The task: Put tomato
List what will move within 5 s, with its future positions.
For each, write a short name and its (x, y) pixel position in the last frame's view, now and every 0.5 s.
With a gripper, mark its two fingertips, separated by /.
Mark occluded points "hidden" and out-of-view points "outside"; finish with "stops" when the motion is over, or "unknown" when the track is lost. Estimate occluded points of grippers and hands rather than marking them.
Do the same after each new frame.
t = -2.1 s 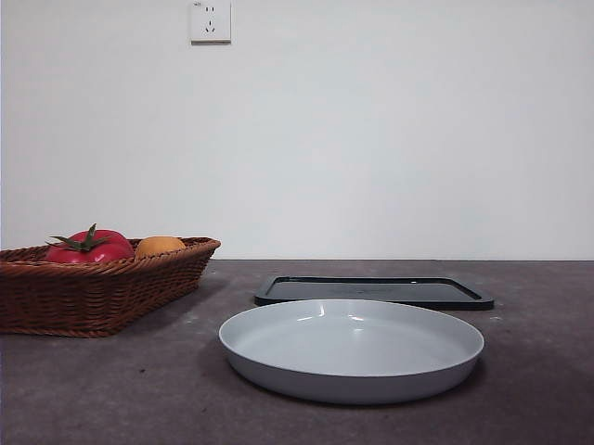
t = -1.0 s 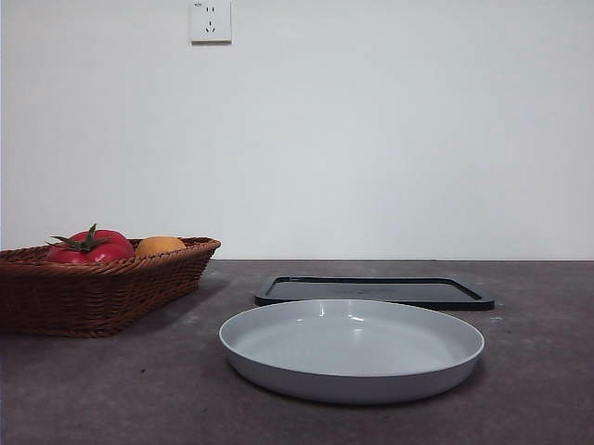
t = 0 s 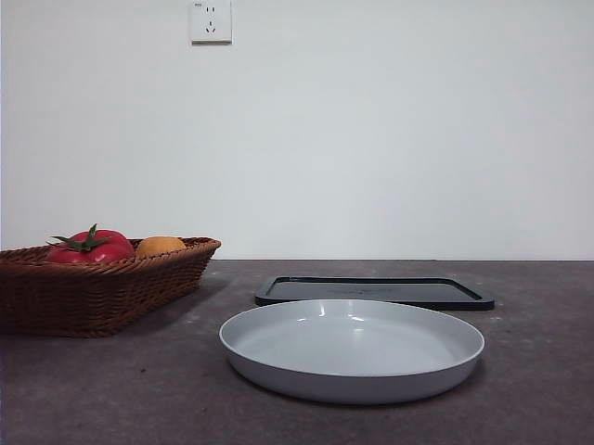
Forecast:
red tomato: (90, 270) (90, 270) (90, 270) (90, 270) (90, 270) (90, 270) (89, 270) (88, 265) (122, 213) (202, 122) (311, 178)
left gripper: outside outside outside (11, 140)/(77, 117) (51, 203)/(115, 192) (68, 243)/(128, 241) (68, 264)/(128, 270) (65, 270)/(122, 275) (102, 218)/(157, 217) (181, 127)/(239, 115) (289, 184)/(352, 175)

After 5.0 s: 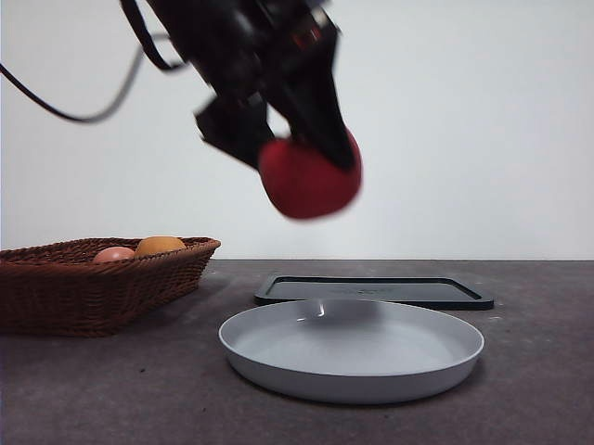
red tomato: (310, 171) (334, 308) (339, 307) (339, 307) (341, 307) (341, 307) (341, 307) (341, 307) (341, 307) (344, 272) (353, 189)
left gripper: (288, 177)/(351, 168) (308, 302)/(373, 317) (295, 277)/(369, 283) (232, 131)/(295, 113) (135, 5)/(190, 0) outside outside outside outside outside outside
right gripper: outside outside outside outside outside outside (422, 72)/(476, 111) (318, 207)/(388, 230) (295, 285)/(371, 283) (300, 279)/(374, 271) (318, 194)/(382, 190)

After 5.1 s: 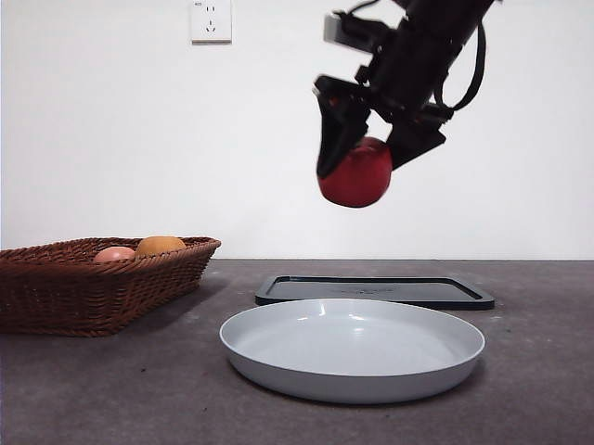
red tomato: (355, 172) (369, 249) (369, 264) stops
right gripper: (321, 176)/(383, 173) (342, 254)/(395, 248) (340, 268)/(395, 264) (347, 195)/(409, 199) (445, 0)/(497, 19) outside outside outside outside outside outside

